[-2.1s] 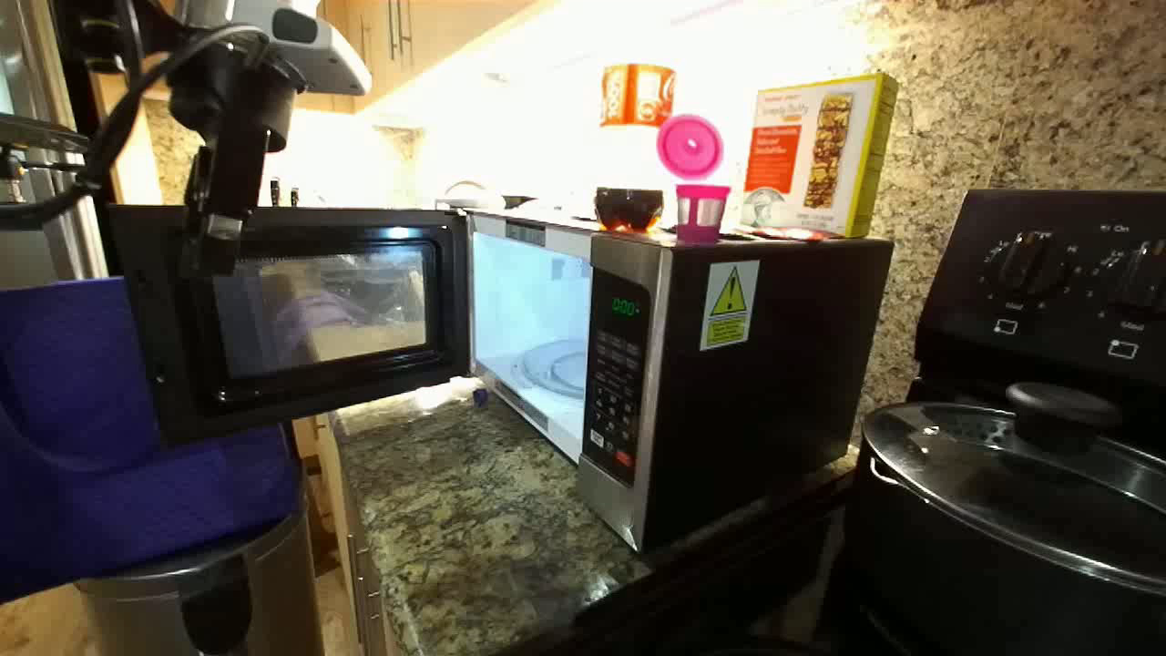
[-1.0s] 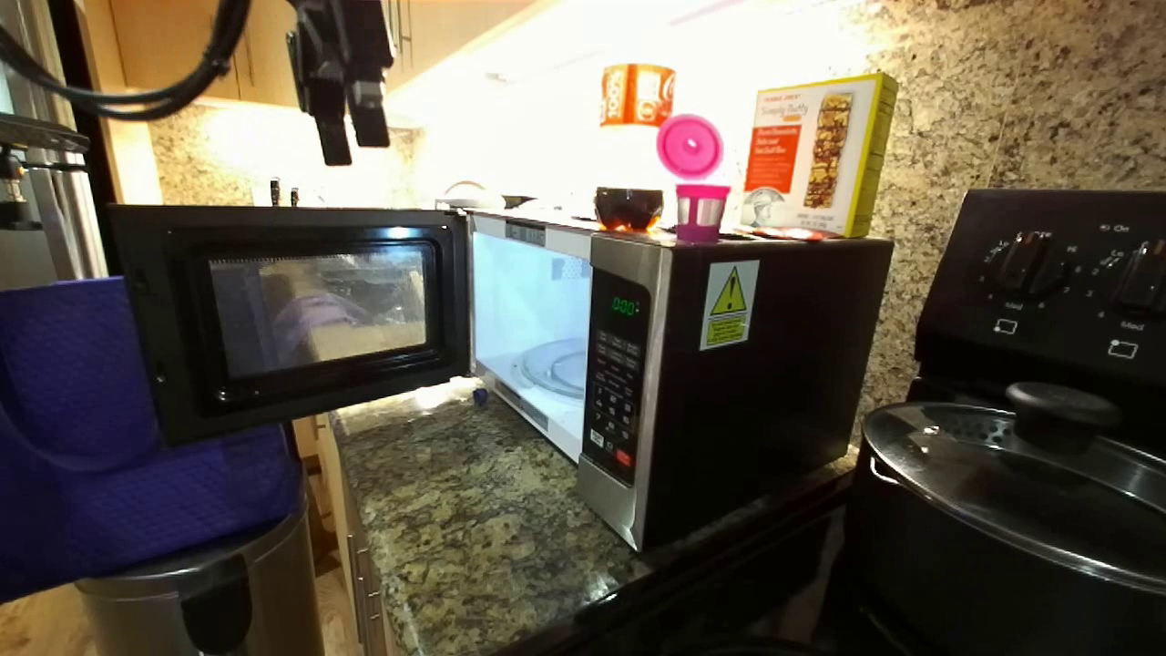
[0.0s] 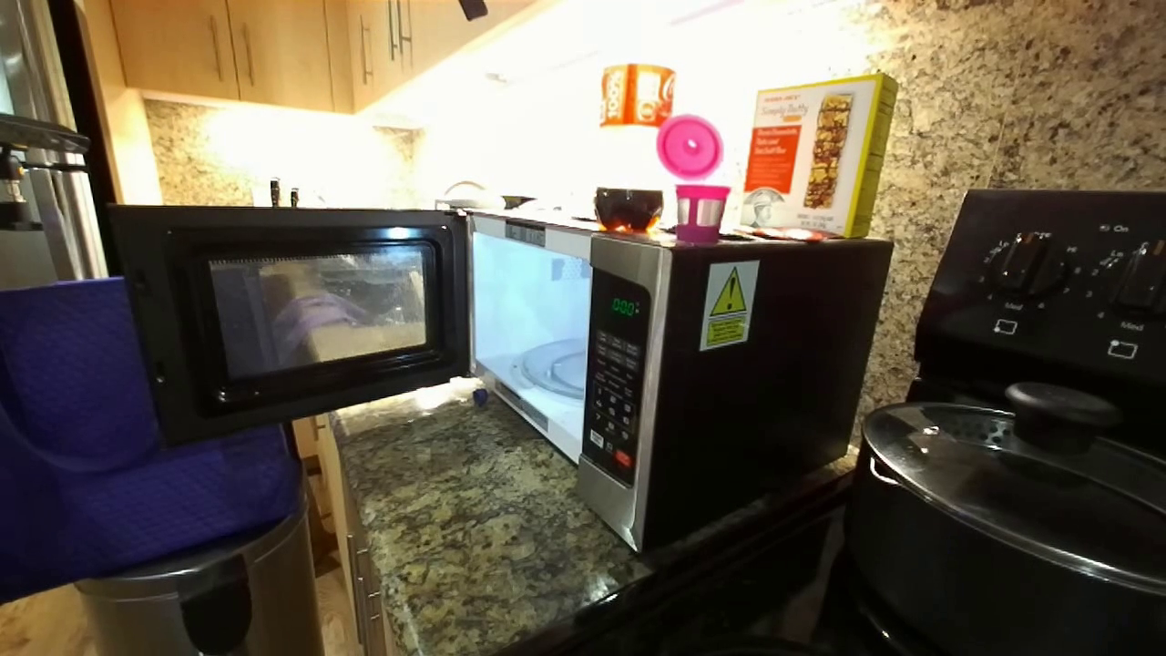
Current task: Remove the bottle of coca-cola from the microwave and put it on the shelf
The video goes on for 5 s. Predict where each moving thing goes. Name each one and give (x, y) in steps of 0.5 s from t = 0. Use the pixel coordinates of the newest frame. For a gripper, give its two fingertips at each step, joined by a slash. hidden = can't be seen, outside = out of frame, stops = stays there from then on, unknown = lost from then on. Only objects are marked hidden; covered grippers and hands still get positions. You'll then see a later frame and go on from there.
gripper: outside/(483, 16) outside/(496, 6) outside outside outside (652, 6)/(614, 25) (653, 24)/(644, 28) (663, 24)/(642, 34) (673, 12)/(625, 36) (694, 6)/(631, 37) (700, 22)/(654, 44)

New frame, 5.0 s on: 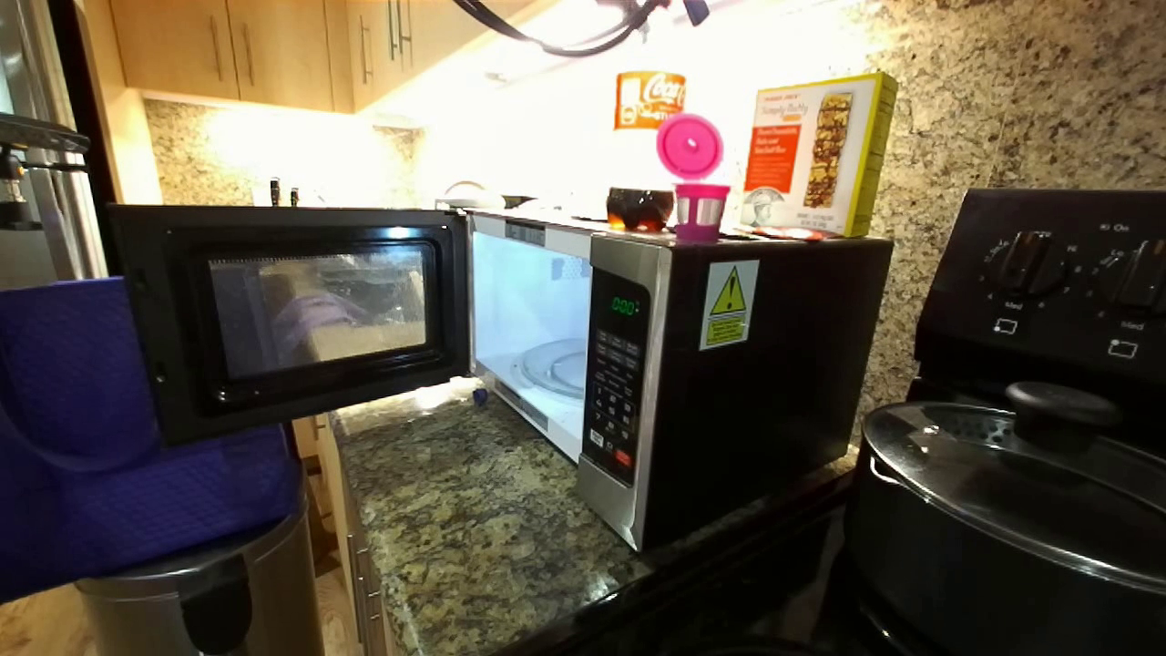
coca-cola bottle: (647, 131) (633, 118) (628, 118) (625, 122) (623, 126) (623, 126) (623, 126) (623, 126) (623, 126) (644, 121) (601, 109)
gripper: (700, 22)/(654, 44) (690, 26)/(670, 36) (681, 24)/(677, 26) outside/(656, 15) outside/(638, 5) outside/(595, 15) outside outside/(576, 4) (669, 2)/(597, 30) (649, 3)/(615, 16) (648, 5)/(613, 17)

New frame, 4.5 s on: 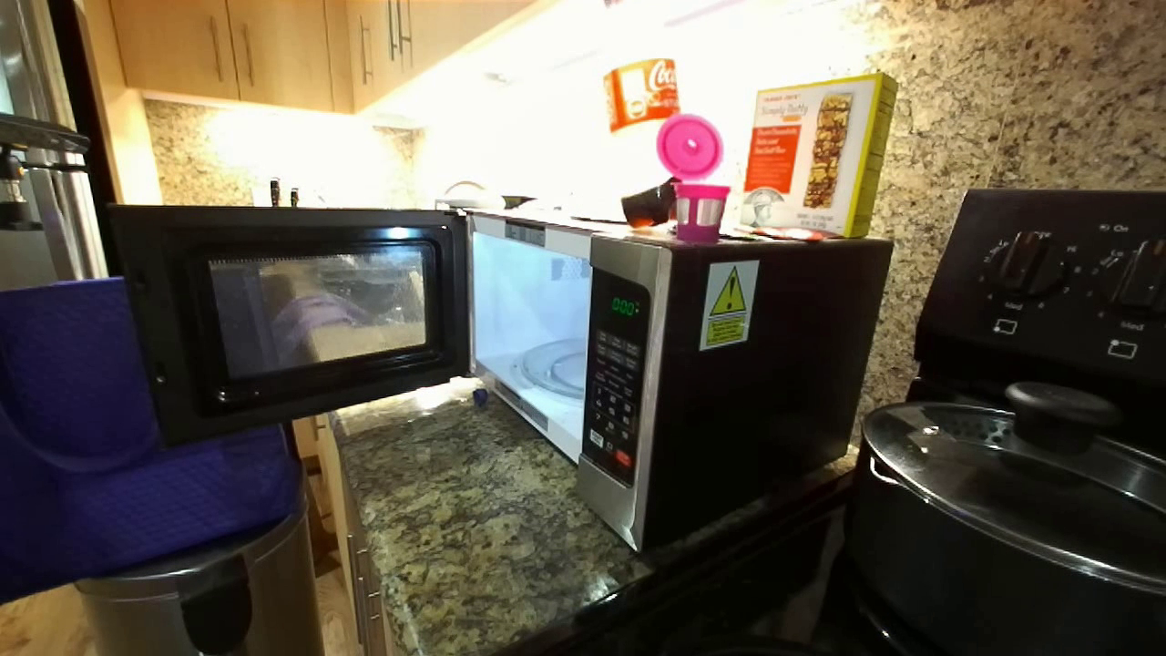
coca-cola bottle: (645, 120) (598, 109) (551, 97) (502, 105) (452, 201) (444, 287) (446, 304) (405, 329) (412, 355) (429, 367) (436, 368)
gripper: (649, 3)/(615, 16) (646, 5)/(612, 18) outside outside (474, 105)/(439, 102) (490, 213)/(456, 210) (475, 217)/(441, 212) (413, 245)/(382, 239) (429, 295)/(404, 292) (440, 299)/(418, 299) (448, 292)/(410, 293)

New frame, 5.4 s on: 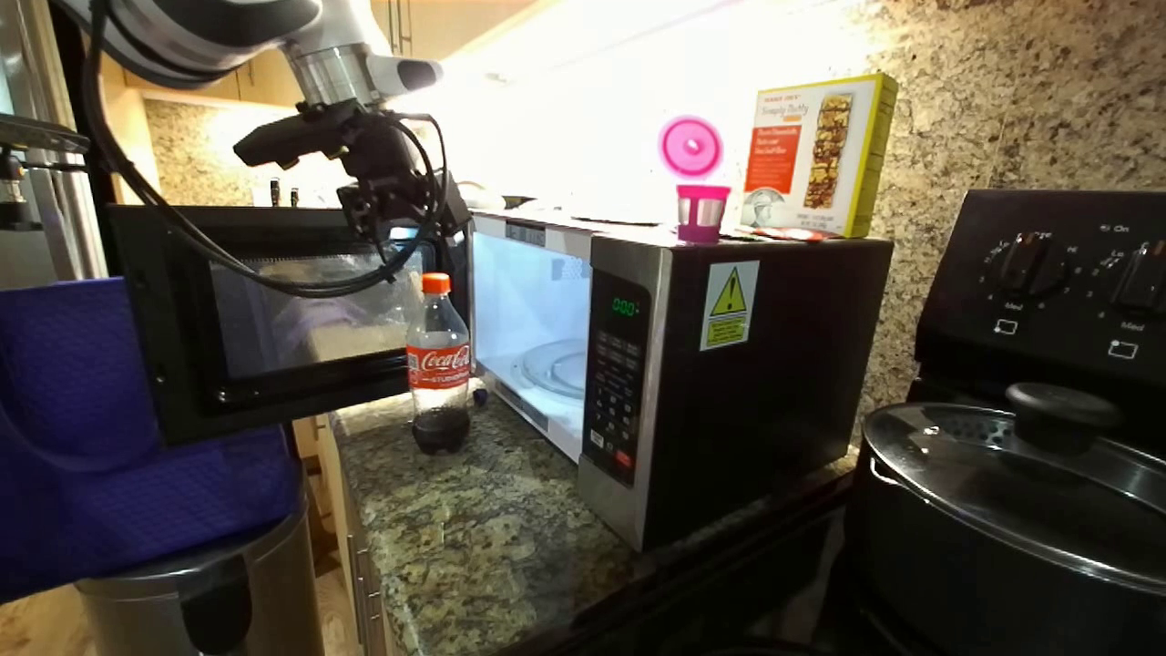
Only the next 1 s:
gripper: (455, 268)/(399, 271) (390, 216)/(334, 220) (241, 123)/(192, 126)

